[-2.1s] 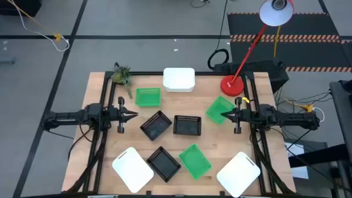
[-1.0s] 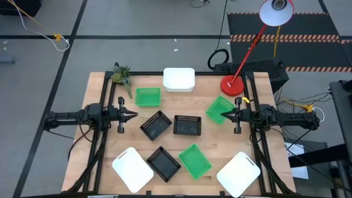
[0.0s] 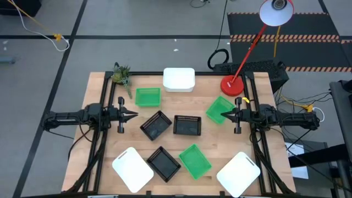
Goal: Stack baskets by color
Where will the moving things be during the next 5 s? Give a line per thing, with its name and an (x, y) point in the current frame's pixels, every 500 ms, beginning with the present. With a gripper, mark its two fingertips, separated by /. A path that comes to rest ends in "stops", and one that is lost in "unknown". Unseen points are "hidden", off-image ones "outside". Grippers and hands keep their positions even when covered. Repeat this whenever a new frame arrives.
robot's left gripper: (138, 114)/(138, 116) (138, 114)/(138, 116) (138, 114)/(138, 115) (138, 114)/(138, 115) (138, 113)/(138, 114) (133, 108)/(133, 109) (129, 100)/(129, 102) (139, 107)/(139, 109) (146, 110)/(146, 112) stops
robot's right gripper: (221, 115)/(221, 115) (221, 115)/(221, 115) (221, 115)/(221, 115) (221, 115)/(221, 115) (221, 115)/(221, 115) (221, 115)/(221, 115) (221, 115)/(221, 115) (221, 114)/(221, 114) (228, 111)/(228, 111) (218, 104)/(218, 104) (207, 107)/(207, 107)

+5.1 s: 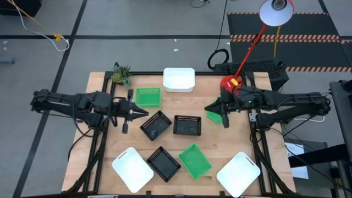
black plastic basket: (156, 125) (156, 125) (156, 125) (156, 125) (156, 125) (156, 125) (156, 125) (156, 125) (157, 125) (158, 124) (161, 116)
robot's left gripper: (150, 113)/(149, 115) (157, 118)/(157, 120) (161, 119)/(161, 121) (161, 120)/(161, 122) (160, 120)/(160, 126) (161, 127)/(162, 133) (158, 133)/(159, 138) (157, 134)/(159, 139) (157, 134)/(158, 137) (157, 135)/(157, 135) (156, 125)/(156, 126)
robot's right gripper: (204, 110)/(204, 110) (201, 108)/(201, 108) (201, 103)/(201, 103) (201, 103)/(201, 103) (201, 103)/(201, 103) (201, 104)/(201, 104) (201, 104)/(201, 104) (201, 105)/(201, 105) (201, 107)/(201, 107) (201, 109)/(201, 109) (204, 115)/(204, 115)

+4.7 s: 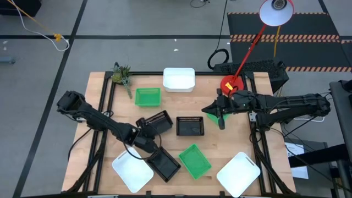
black plastic basket: (157, 123) (164, 111) (167, 105) (168, 105) (168, 105) (169, 107) (184, 114) (189, 122) stops
robot's left gripper: (156, 133)/(156, 133) (159, 119)/(159, 119) (161, 114)/(161, 115) (161, 115)/(162, 115) (162, 115)/(162, 115) (163, 116)/(163, 116) (177, 124)/(177, 124) (183, 129)/(183, 129) stops
robot's right gripper: (202, 110)/(202, 110) (204, 118)/(204, 118) (207, 129)/(207, 129) (203, 129)/(203, 129) (200, 128)/(200, 128) (205, 127)/(205, 127) (212, 109)/(212, 109) (214, 105)/(214, 105) stops

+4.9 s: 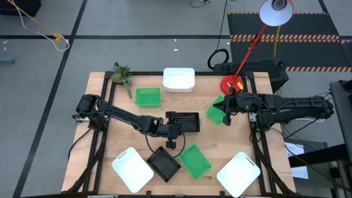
green plastic basket: (221, 110) (221, 110) (221, 110) (221, 110) (220, 109) (214, 107) (204, 107) (193, 116) (188, 123) (186, 126) (186, 127)
robot's left gripper: (181, 127)/(181, 129) (183, 127)/(183, 129) (183, 126)/(183, 128) (183, 126)/(183, 128) (183, 126)/(183, 128) (183, 126)/(183, 128) (183, 128)/(183, 130) (182, 129)/(182, 133) (184, 125)/(183, 132) (181, 131)/(180, 134) (180, 134)/(179, 137)
robot's right gripper: (213, 105)/(213, 105) (215, 107)/(215, 107) (216, 116)/(218, 113) (213, 121)/(214, 117) (214, 120)/(214, 118) (214, 116)/(214, 116) (210, 116)/(210, 116) (202, 124)/(202, 124) (198, 130)/(198, 130) (196, 133)/(196, 133) (196, 134)/(196, 134)

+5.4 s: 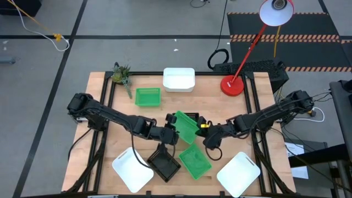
green plastic basket: (186, 127) (186, 128) (184, 127) (179, 122) (173, 116) (157, 102) (149, 93) (148, 93) (148, 94) stops
robot's left gripper: (179, 132)/(178, 135) (179, 133)/(178, 136) (178, 133)/(177, 136) (175, 133)/(175, 133) (169, 125)/(169, 125) (154, 112)/(154, 112) (148, 103)/(148, 103) (148, 102)/(148, 102) (148, 103)/(148, 103) (147, 102)/(147, 102) (146, 100)/(146, 102)
robot's right gripper: (195, 134)/(195, 134) (195, 134)/(195, 134) (195, 134)/(195, 134) (192, 135)/(191, 133) (193, 136)/(192, 128) (210, 127)/(210, 119) (215, 126)/(215, 118) stops

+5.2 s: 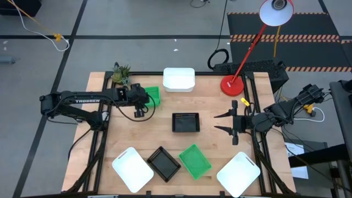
robot's left gripper: (145, 99)/(146, 102) (146, 101)/(146, 104) (146, 103)/(146, 106) (145, 103)/(145, 106) (149, 102)/(150, 105) (157, 113)/(157, 116) (155, 123)/(155, 126) (151, 129)/(151, 132) (151, 129)/(151, 132) (153, 129)/(152, 132) (156, 129)/(155, 132)
robot's right gripper: (214, 126)/(214, 117) (214, 126)/(214, 117) (214, 126)/(214, 117) (215, 126)/(215, 118) (214, 126)/(214, 118) (204, 133)/(204, 125) (186, 145)/(185, 137) (181, 156)/(179, 149) (181, 157)/(179, 150) (190, 164)/(187, 158) (206, 179)/(203, 172)

